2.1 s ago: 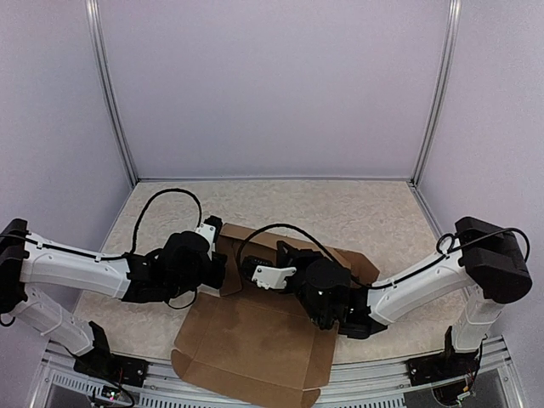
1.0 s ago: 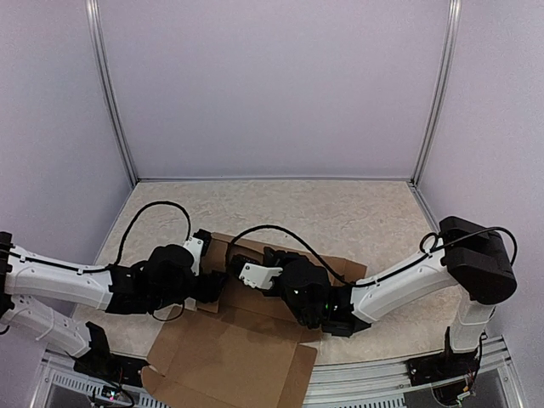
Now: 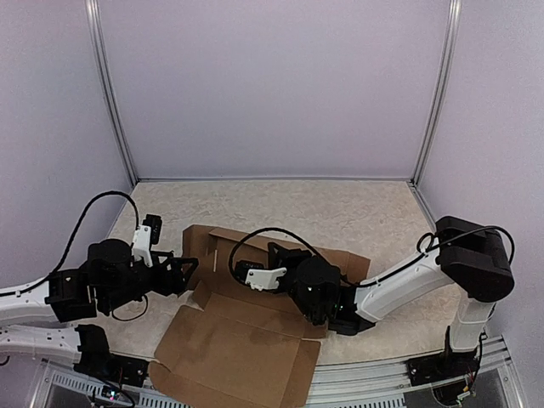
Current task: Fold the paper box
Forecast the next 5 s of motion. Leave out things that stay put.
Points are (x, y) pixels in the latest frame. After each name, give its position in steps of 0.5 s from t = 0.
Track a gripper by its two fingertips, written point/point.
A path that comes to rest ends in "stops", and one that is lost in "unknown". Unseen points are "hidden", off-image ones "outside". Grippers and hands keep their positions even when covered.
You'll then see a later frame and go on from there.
brown cardboard box: (252, 312) (264, 300) (270, 299) (271, 300) stops
robot's left gripper: (173, 256)/(197, 261) (154, 246)/(180, 249) (156, 237)/(163, 235) (195, 243)/(196, 243) (199, 240)/(200, 240) (202, 252)/(203, 251) (200, 256)/(203, 256) (204, 262)/(209, 263) (209, 273)/(215, 275) (217, 273)/(224, 275) (214, 266)/(231, 271)
robot's right gripper: (271, 245)/(271, 245) (274, 232)/(274, 232) (278, 233)/(278, 233) (279, 235)/(279, 235) (279, 235)/(279, 235) (279, 235)/(279, 235) (274, 244)/(274, 244) (274, 245)/(274, 245) (275, 245)/(275, 245) (277, 246)/(277, 246) (280, 246)/(280, 246)

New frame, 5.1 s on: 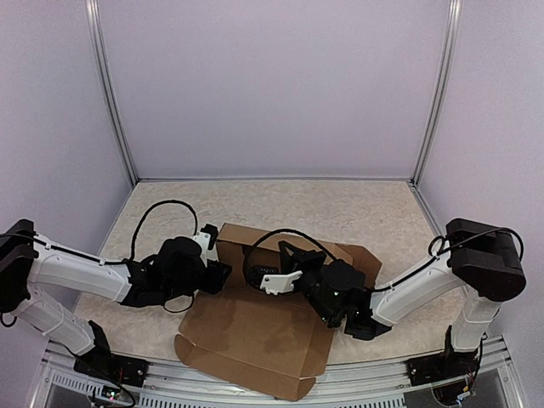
brown cardboard box: (275, 303) (275, 301) (274, 301) (274, 300) (276, 301) (276, 304) (274, 305) (273, 306) (276, 308) (282, 312) (284, 316)
robot's left gripper: (217, 265)/(230, 269) (226, 262)/(227, 262) (219, 257)/(236, 261) (225, 249)/(244, 255) (231, 251)/(242, 255) (229, 256)/(242, 263) (230, 257)/(233, 258) (234, 255)/(235, 256) (254, 240)/(255, 240) (263, 253)/(264, 254) (268, 253)/(269, 253)
robot's right gripper: (280, 246)/(280, 246) (282, 244)/(282, 244) (282, 244)/(282, 244) (283, 244)/(283, 244) (283, 245)/(283, 245) (282, 246)/(282, 246) (284, 245)/(284, 245) (272, 255)/(280, 242) (258, 259)/(277, 222) (279, 189)/(281, 188) (266, 212)/(266, 212)

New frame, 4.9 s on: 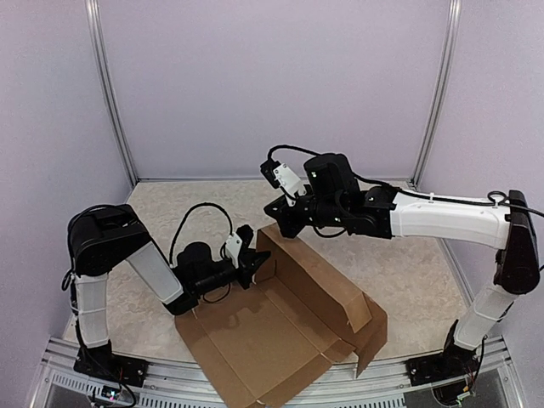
brown cardboard box: (284, 316) (284, 318) (283, 320) (282, 320) (277, 311) (280, 283) (280, 287) (274, 288) (274, 289) (275, 287) (278, 281)
robot's left gripper: (268, 253)/(269, 254) (269, 253)/(270, 254) (262, 255)/(268, 262) (265, 259)/(266, 260) (259, 252)/(260, 253) (246, 232)/(247, 233) (237, 243)/(238, 243) (225, 246)/(226, 246) (225, 248)/(226, 248) (226, 250)/(227, 251) (233, 246)/(234, 246)
robot's right gripper: (267, 209)/(267, 209) (261, 222)/(261, 222) (257, 227)/(257, 227) (255, 227)/(255, 227) (270, 225)/(270, 225) (320, 213)/(321, 212) (343, 219)/(343, 219) (349, 231)/(349, 231) (337, 231)/(337, 231) (325, 220)/(325, 220) (314, 209)/(314, 209)

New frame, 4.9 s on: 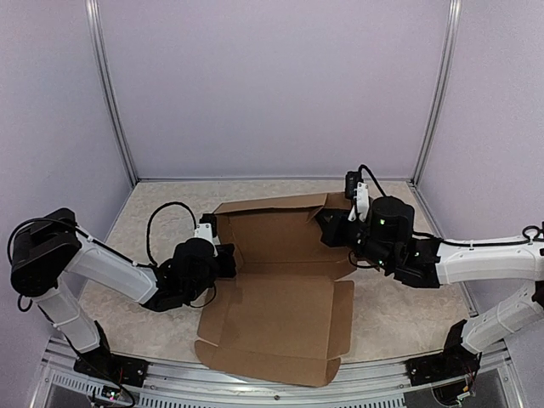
brown cardboard box: (278, 283) (276, 271) (275, 259) (264, 243) (257, 234) (256, 234) (259, 238) (263, 246) (265, 244) (260, 251) (252, 264)
robot's left gripper: (231, 247)/(232, 246) (236, 246)/(237, 245) (227, 239)/(228, 239) (224, 236)/(225, 235) (231, 235)/(231, 234) (232, 234)/(232, 233) (234, 235)/(234, 234) (233, 239)/(234, 239) (233, 230)/(233, 230) (208, 221)/(209, 221) (196, 228)/(196, 228)
robot's right gripper: (316, 211)/(316, 211) (310, 197)/(310, 197) (310, 197)/(310, 197) (338, 210)/(338, 210) (330, 225)/(330, 225) (319, 197)/(319, 197) (305, 198)/(305, 198) (308, 217)/(308, 217) (327, 222)/(327, 222) (353, 233)/(361, 226) (353, 240)/(355, 239)

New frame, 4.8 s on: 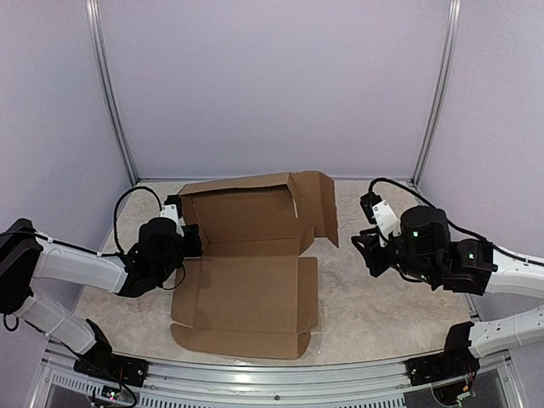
brown cardboard box: (252, 259) (252, 274) (257, 280) (262, 281) (266, 282) (266, 282) (266, 282) (269, 282) (271, 282) (272, 283) (275, 288)
robot's left gripper: (195, 227)/(196, 227) (200, 238)/(201, 238) (204, 249)/(205, 249) (209, 254)/(210, 253) (210, 255)/(211, 255) (210, 255)/(211, 255) (211, 254)/(212, 254) (212, 254)/(213, 254) (214, 255)/(215, 255) (217, 255)/(218, 255) (221, 256)/(222, 256)
robot's right gripper: (354, 239)/(361, 234) (349, 237)/(349, 237) (341, 253)/(341, 253) (329, 257)/(329, 257) (326, 254)/(326, 254) (318, 256)/(318, 256) (302, 265)/(302, 265) (304, 264)/(304, 264) (319, 254)/(319, 254) (363, 241)/(363, 241) (365, 234)/(365, 234)

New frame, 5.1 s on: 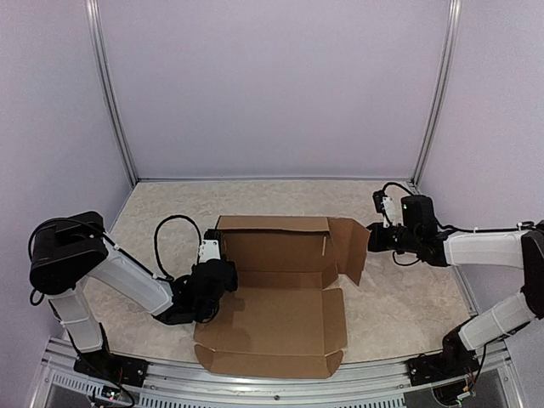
robot's right gripper: (360, 233)/(360, 233) (350, 243)/(350, 243) (346, 253)/(346, 253) (338, 261)/(338, 261) (336, 266)/(336, 266) (352, 281)/(352, 281) (344, 288)/(344, 288) (334, 297)/(334, 297) (343, 302)/(343, 302) (355, 291)/(355, 291) (366, 273)/(366, 273)

